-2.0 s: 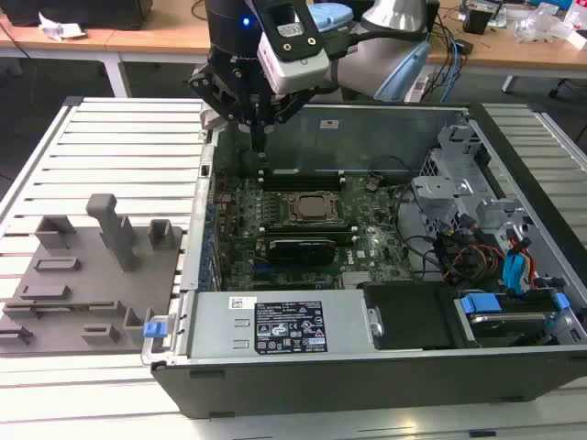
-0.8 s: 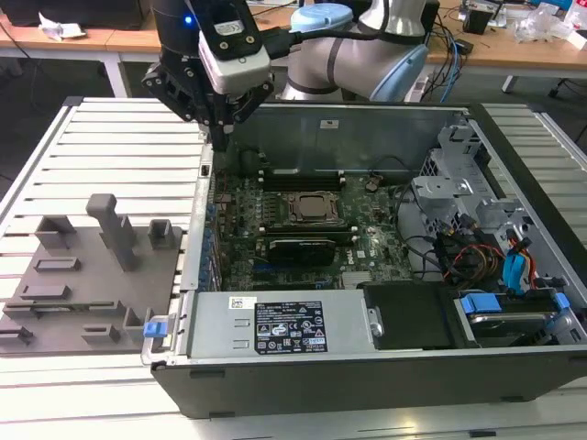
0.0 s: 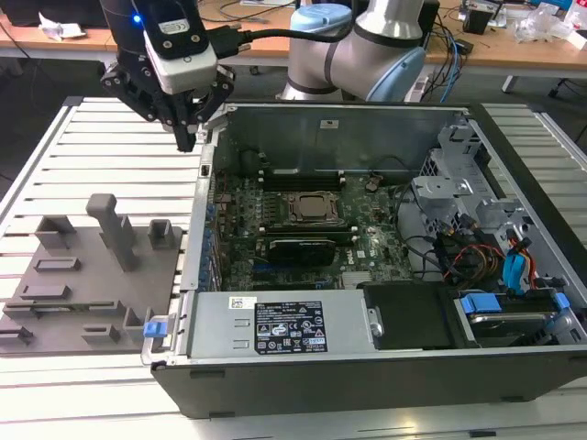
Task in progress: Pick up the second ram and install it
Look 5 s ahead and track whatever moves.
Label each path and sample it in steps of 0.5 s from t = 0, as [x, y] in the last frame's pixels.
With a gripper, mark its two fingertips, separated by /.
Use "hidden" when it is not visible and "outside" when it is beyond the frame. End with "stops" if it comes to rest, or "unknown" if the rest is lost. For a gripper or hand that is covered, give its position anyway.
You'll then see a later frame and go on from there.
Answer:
black two-finger gripper: [182, 151]/[189, 151] [171, 151]/[177, 151] [159, 151]/[165, 151] [146, 151]/[153, 151] [130, 151]/[136, 151] [113, 151]/[120, 151] [97, 151]/[104, 151] [85, 151]/[91, 151] [71, 152]/[77, 152] [57, 152]/[63, 152] [42, 152]/[48, 152]

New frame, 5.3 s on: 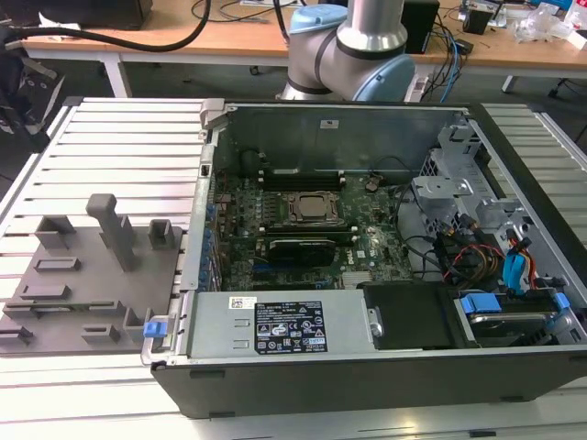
black two-finger gripper: [33, 152]/[39, 152] [18, 153]/[25, 153] [8, 162]/[14, 162] [2, 172]/[8, 172] [0, 183]/[6, 182] [0, 185]/[5, 184] [0, 186]/[5, 185] [0, 188]/[5, 186] outside outside outside

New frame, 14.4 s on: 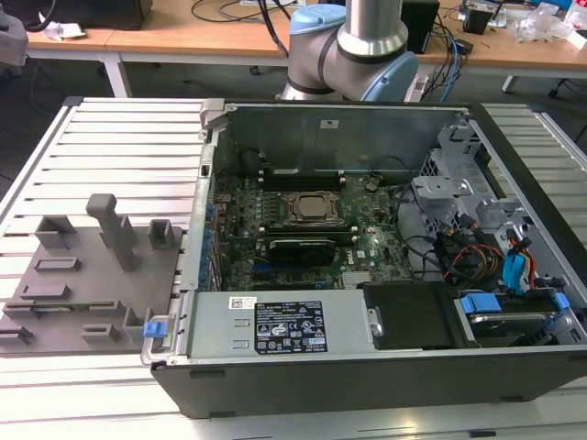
black two-finger gripper: outside outside outside [0, 201]/[2, 182] [0, 206]/[4, 187] [0, 210]/[7, 191] [0, 213]/[9, 193] [0, 216]/[10, 196] [0, 218]/[12, 198] [2, 221]/[14, 200] [4, 224]/[16, 203]

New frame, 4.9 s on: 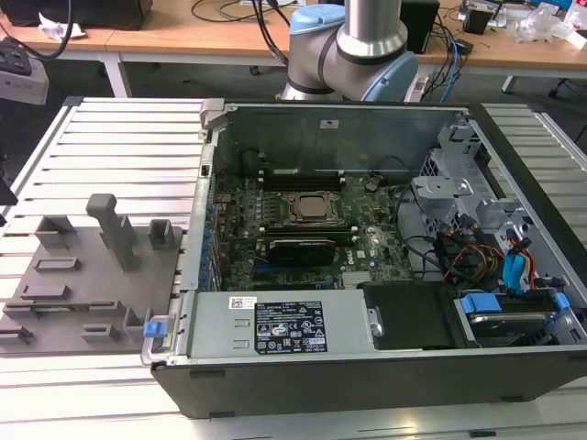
black two-finger gripper: [4, 224]/[16, 203] [5, 226]/[17, 204] [7, 228]/[19, 206] [8, 230]/[20, 208] [11, 233]/[22, 211] [13, 235]/[24, 214] [15, 238]/[26, 216] [17, 240]/[28, 219] [24, 250]/[35, 229] [27, 254]/[38, 232] [29, 256]/[40, 235]

